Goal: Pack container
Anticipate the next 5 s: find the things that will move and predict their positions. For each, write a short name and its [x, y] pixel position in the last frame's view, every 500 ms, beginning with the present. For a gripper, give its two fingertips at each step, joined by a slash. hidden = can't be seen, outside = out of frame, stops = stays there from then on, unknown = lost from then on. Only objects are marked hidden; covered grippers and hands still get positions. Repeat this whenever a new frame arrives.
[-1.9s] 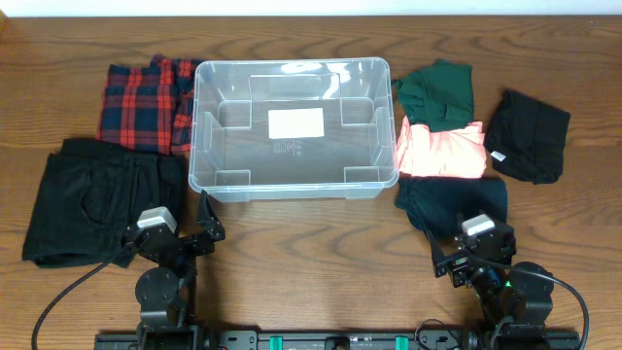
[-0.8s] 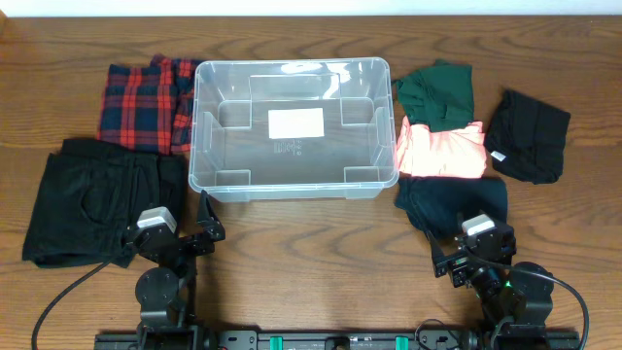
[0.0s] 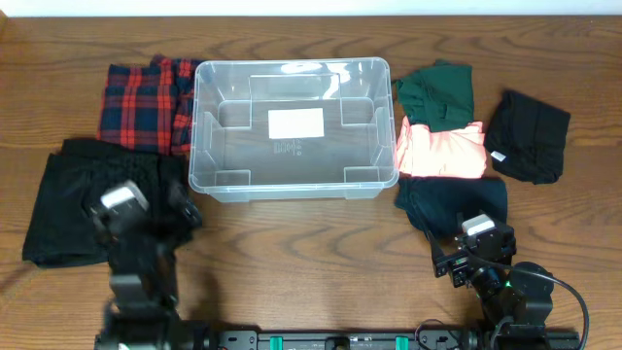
large black folded garment: [105, 202] [105, 202] [105, 202] [105, 202] [105, 202] [105, 202] [105, 202] [109, 200] [99, 181] [27, 112] [188, 86]
red and navy plaid shirt: [149, 105] [149, 105] [149, 105] [149, 105] [149, 105] [149, 105] [149, 105] [150, 104] [150, 105] [132, 120] [130, 120]
robot's left gripper: [125, 203]/[176, 181] [106, 144]/[161, 119] [28, 241]/[49, 187] [17, 263]/[32, 214] [37, 269]/[50, 227] [38, 276]/[46, 238] [31, 260]/[41, 225] [53, 234]/[56, 226] [40, 204]/[40, 201] outside [166, 35]/[168, 34]

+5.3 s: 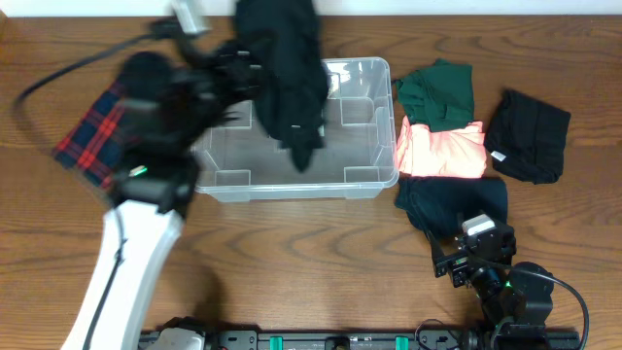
large black folded garment: [284, 70] [331, 90] [332, 116] [325, 139] [301, 152] [286, 161] [285, 164] [285, 166] [278, 163] stops
clear plastic bin: [294, 128] [294, 128] [299, 135] [306, 146] [301, 156] [298, 161] [297, 161] [296, 161] [287, 156] [282, 153] [282, 153]
robot's left gripper: [274, 36]/[276, 34] [332, 64]/[335, 63] [296, 114]/[300, 112] [278, 151]/[284, 148] [237, 167]/[271, 148] [216, 163]/[263, 136] [229, 144]/[256, 140] [232, 155]/[260, 152] [224, 146]/[249, 136] [215, 142]/[256, 129] [158, 120]/[208, 115]

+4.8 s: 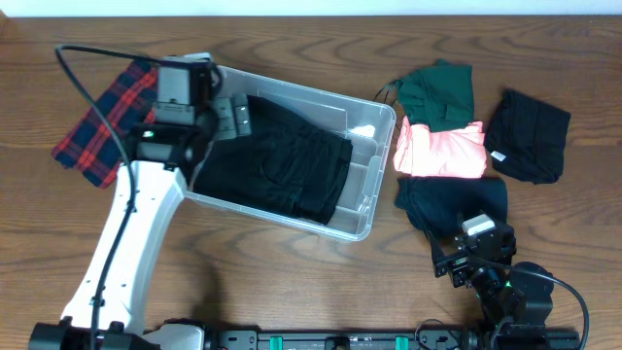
red and navy plaid shirt: [128, 120] [128, 120] [128, 120] [131, 120] [133, 120] [140, 122] [140, 127] [139, 132] [139, 135] [139, 135] [130, 142]
robot's left gripper: [188, 112]/[238, 107] [106, 133]/[157, 120] [66, 190]/[89, 153] [63, 142]/[91, 118] [71, 123]/[105, 107] [95, 147]/[121, 130] [109, 187]/[124, 160] [110, 176]/[123, 147] [89, 137]/[123, 129] [105, 147]/[136, 142] [102, 166]/[125, 148]

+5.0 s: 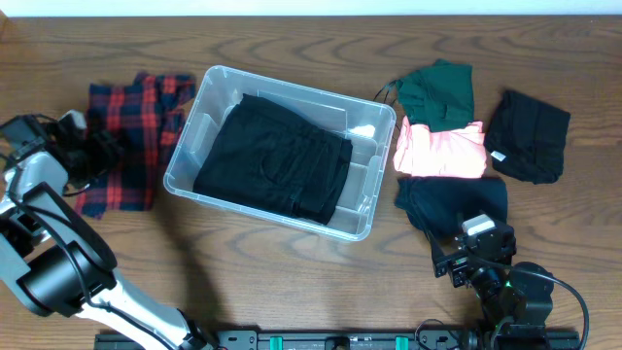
red and navy plaid shirt: [130, 142] [122, 143] [113, 143] [108, 144] [108, 144] [108, 144] [110, 142] [107, 133] [92, 120] [137, 81] [301, 117]
robot's left gripper: [102, 166]/[125, 148] [87, 198]/[88, 164] [98, 170]/[103, 140] [89, 168]/[108, 147] [36, 194]/[65, 163] [53, 187]/[77, 159] [72, 180]/[93, 156] [97, 164]/[105, 153] [89, 147]/[90, 146] [92, 79]/[93, 79] [277, 104]/[277, 104]

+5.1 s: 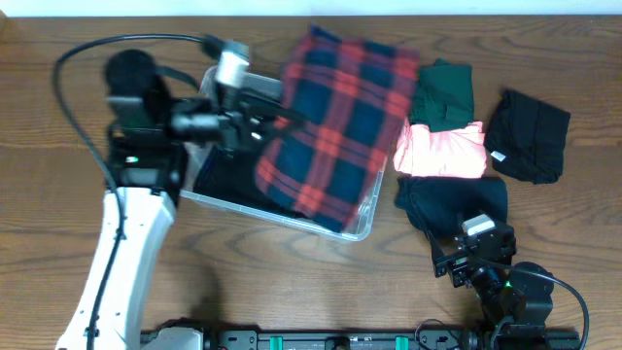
large black folded garment: [274, 160] [274, 160] [274, 160] [275, 160] [276, 158] [277, 157] [278, 156] [278, 156] [278, 156] [271, 162] [259, 171]
red and navy plaid shirt: [338, 129] [374, 144] [346, 148] [327, 150] [324, 150] [321, 150] [319, 151] [319, 154] [318, 155] [310, 162] [298, 172]
clear plastic bin: [282, 153] [282, 153] [282, 153] [282, 152] [283, 151] [283, 150] [284, 149] [284, 149] [284, 149] [276, 155] [263, 164]
robot's left gripper: [301, 116]/[301, 117] [344, 134]/[344, 135] [319, 139]/[319, 139] [297, 138]/[297, 138] [285, 164]/[286, 164] [255, 125]/[277, 131] [317, 123]/[336, 134] [327, 136]/[345, 146] [325, 134]/[345, 136] [319, 135]/[340, 130] [295, 158]/[319, 170]

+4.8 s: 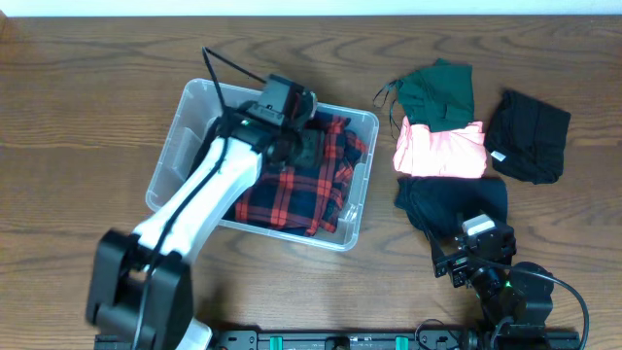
large black folded garment: [259, 171] [259, 171] [261, 170] [266, 163] [267, 163] [268, 163] [268, 162] [270, 160] [278, 156] stops
red and navy plaid shirt: [298, 172] [298, 172] [299, 172] [302, 162] [303, 163] [304, 163] [305, 163] [308, 159] [320, 148] stops
clear plastic bin: [263, 164] [263, 164] [264, 163] [265, 157] [266, 157] [266, 157] [267, 156] [271, 154] [284, 149] stops
robot's left gripper: [297, 149]/[324, 153] [285, 180]/[308, 198] [287, 188]/[309, 204] [299, 140]/[325, 157] [315, 136]/[340, 149] [316, 134]/[343, 144] [303, 140]/[334, 151] [308, 170]/[336, 176] [312, 141]/[341, 145] [199, 120]/[236, 112] [74, 145]/[127, 125]

